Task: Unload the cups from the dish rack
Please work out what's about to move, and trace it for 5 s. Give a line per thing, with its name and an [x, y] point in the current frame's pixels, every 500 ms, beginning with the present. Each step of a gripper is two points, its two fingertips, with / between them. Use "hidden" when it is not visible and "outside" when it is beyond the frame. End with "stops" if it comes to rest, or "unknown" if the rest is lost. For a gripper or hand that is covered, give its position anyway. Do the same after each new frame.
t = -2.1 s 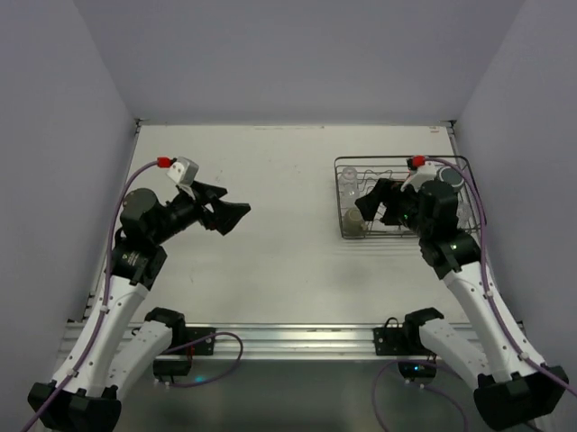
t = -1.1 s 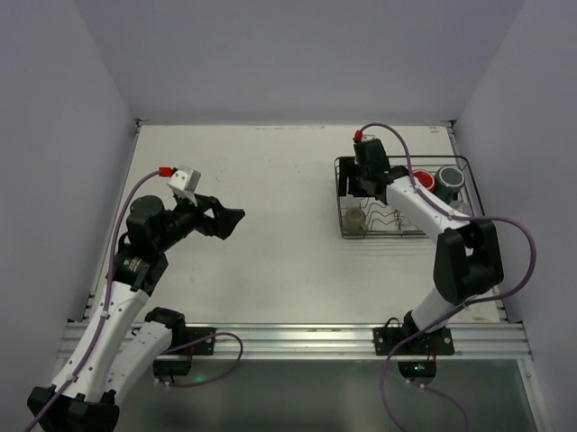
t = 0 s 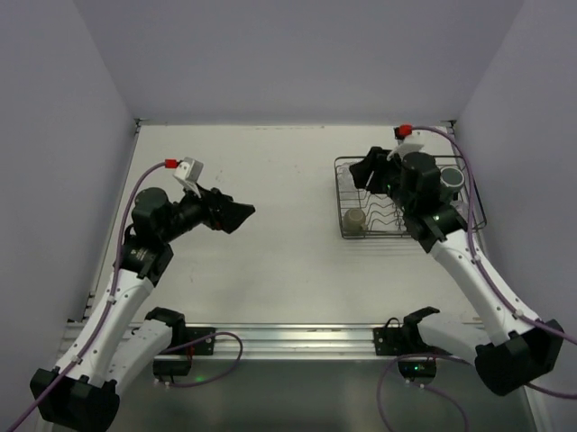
small clear glass: [350, 177] [296, 201] [270, 206] [243, 179] [205, 172] [191, 203] [190, 208] [190, 208] hidden hidden hidden
robot's left gripper: [233, 198]/[253, 207] [257, 200]/[263, 209] [261, 203]/[264, 208] [251, 179]/[251, 179] [200, 174]/[201, 174] [197, 202]/[199, 202] [184, 201]/[210, 198] [208, 179]/[236, 184] [214, 200]/[241, 209] [216, 201]/[242, 210] [225, 201]/[248, 209]
robot's right gripper: [351, 166]/[367, 167] [299, 192]/[303, 191] [273, 198]/[274, 199] [273, 199]/[276, 201] [297, 218]/[317, 213] [304, 223]/[327, 216] [310, 220]/[335, 215] [338, 173]/[357, 176] [344, 166]/[361, 169] [342, 172]/[358, 174] [351, 164]/[366, 167]

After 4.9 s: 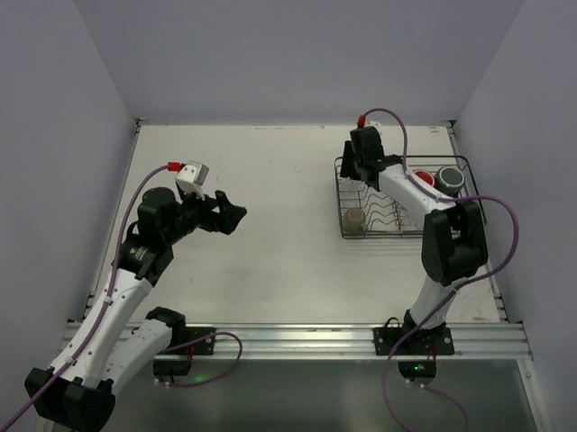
small clear glass: [350, 175] [321, 182] [275, 200] [263, 196] [216, 178] [188, 194] [186, 199] [186, 202] [186, 203] [186, 203] hidden
robot's left gripper: [220, 202]/[245, 210] [255, 202]/[266, 209] [271, 210]/[274, 213] [270, 203]/[270, 203] [217, 186]/[218, 186] [191, 199]/[192, 199] [191, 198]/[192, 198] [191, 203]/[193, 203] [181, 204]/[201, 202] [189, 155]/[221, 154] [214, 201]/[240, 210]
robot's right gripper: [347, 169]/[361, 171] [322, 182]/[332, 182] [284, 195]/[288, 196] [278, 200]/[284, 203] [293, 215]/[309, 212] [302, 223]/[321, 216] [304, 225]/[322, 218] [303, 227]/[322, 220] [304, 226]/[324, 220] [336, 214]/[359, 214] [350, 205]/[373, 207]

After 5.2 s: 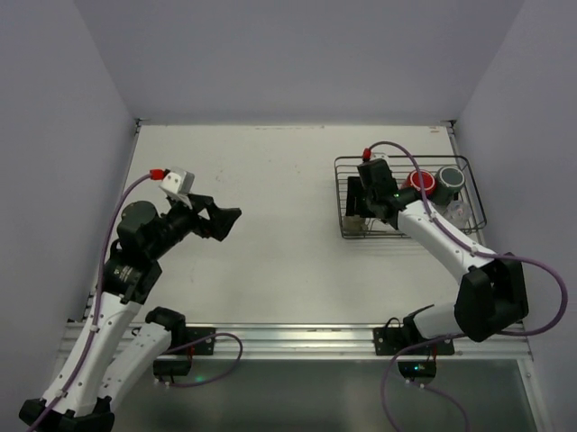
small beige mug: [354, 220] [354, 220] [354, 220] [354, 214] [349, 191] [305, 201] [293, 205] [295, 207] [291, 210] [248, 233] [204, 255]
robot's left gripper: [213, 198]/[240, 210] [218, 202]/[244, 215] [219, 202]/[245, 215] [219, 202]/[245, 214] [254, 208]/[267, 217] [291, 218]/[295, 224] [289, 219]/[295, 225] [277, 202]/[290, 210] [292, 210]/[292, 211] [251, 214]/[251, 214] [208, 247]/[208, 247]
robot's right gripper: [350, 208]/[371, 209] [343, 213]/[367, 213] [343, 213]/[363, 213] [348, 205]/[367, 206] [348, 177]/[368, 180] [303, 197]/[310, 200] [299, 202]/[304, 204] [300, 204]/[304, 205] [297, 204]/[300, 205] [301, 211]/[311, 210] [312, 227]/[329, 223]

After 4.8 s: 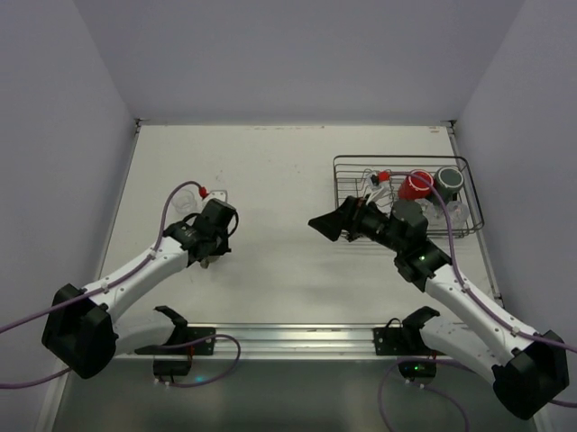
small beige mug: [210, 254] [192, 256] [190, 254] [190, 254] [190, 254] [190, 254] hidden hidden hidden hidden [190, 254]
large clear glass: [424, 213] [424, 213] [424, 213] hidden [424, 213] [423, 213] [401, 207] [365, 196] [318, 211] [301, 207] [253, 193]
robot's left gripper: [219, 246]/[220, 246] [200, 248]/[201, 247] [187, 241]/[212, 234] [220, 191]/[246, 202] [234, 216]/[257, 235] [232, 216]/[256, 235] [242, 217]/[265, 235] [283, 220]/[295, 228] [304, 218]/[308, 223] [302, 213]/[302, 213] [256, 203]/[256, 203]
robot's right gripper: [310, 221]/[325, 218] [314, 231]/[331, 227] [323, 231]/[344, 229] [383, 193]/[412, 204] [405, 196]/[434, 210] [406, 206]/[433, 219] [418, 185]/[439, 196] [365, 192]/[376, 196] [324, 213]/[328, 213] [315, 215]/[318, 216] [325, 219]/[340, 218]

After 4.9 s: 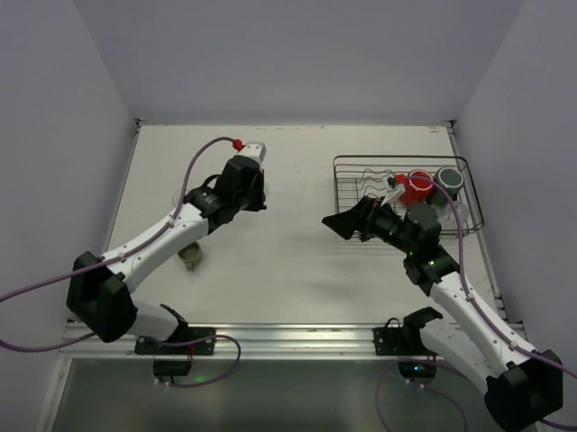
large clear glass: [256, 191] [234, 207] [228, 212] stops
large clear glass: [453, 213] [453, 213] [453, 213] [453, 213] hidden [450, 212] [449, 209] [422, 199] [350, 207] [307, 223] [266, 198]
robot's left gripper: [262, 197]/[263, 197] [240, 212]/[240, 212] [227, 212]/[245, 217] [226, 169]/[255, 177] [234, 217]/[255, 241] [225, 222]/[250, 246] [225, 222]/[250, 245] [234, 222]/[260, 241] [287, 221]/[302, 233] [301, 223]/[307, 229] [278, 200]/[279, 200]
robot's right gripper: [324, 218]/[338, 217] [326, 226]/[343, 224] [327, 227]/[344, 225] [365, 201]/[387, 210] [435, 188]/[461, 208] [449, 201]/[473, 223] [445, 202]/[462, 217] [450, 174]/[467, 189] [353, 192]/[358, 195] [317, 218]/[315, 219] [310, 224]/[309, 224]

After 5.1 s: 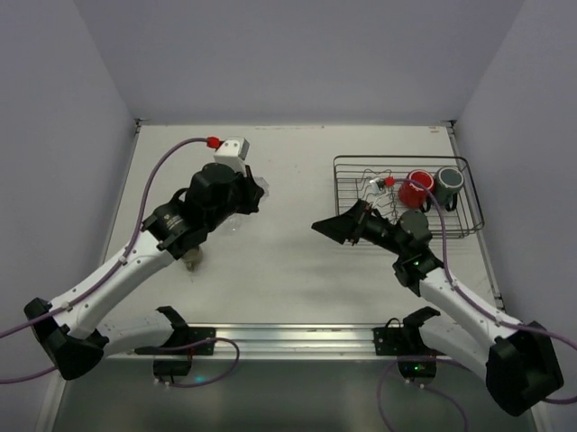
large clear glass: [254, 190] [227, 202] stops
red mug: [416, 188] [416, 188] [416, 188] [416, 188] [416, 188] [416, 188] [415, 188] [414, 186] [412, 174] [359, 193] [320, 211]
robot's left gripper: [260, 190]/[261, 190] [227, 202]/[229, 202] [234, 203]/[235, 203] [233, 207]/[242, 209] [222, 185]/[252, 191] [230, 197]/[256, 212] [241, 209]/[265, 228] [241, 209]/[265, 227] [250, 210]/[271, 227] [294, 214]/[307, 227] [312, 221]/[315, 224]
robot's right gripper: [313, 224]/[319, 223] [320, 228]/[336, 225] [319, 231]/[336, 227] [320, 232]/[336, 228] [344, 208]/[370, 211] [403, 178]/[430, 193] [406, 177]/[433, 191] [404, 178]/[428, 189] [406, 162]/[431, 173] [339, 195]/[349, 199] [319, 214]/[319, 216]

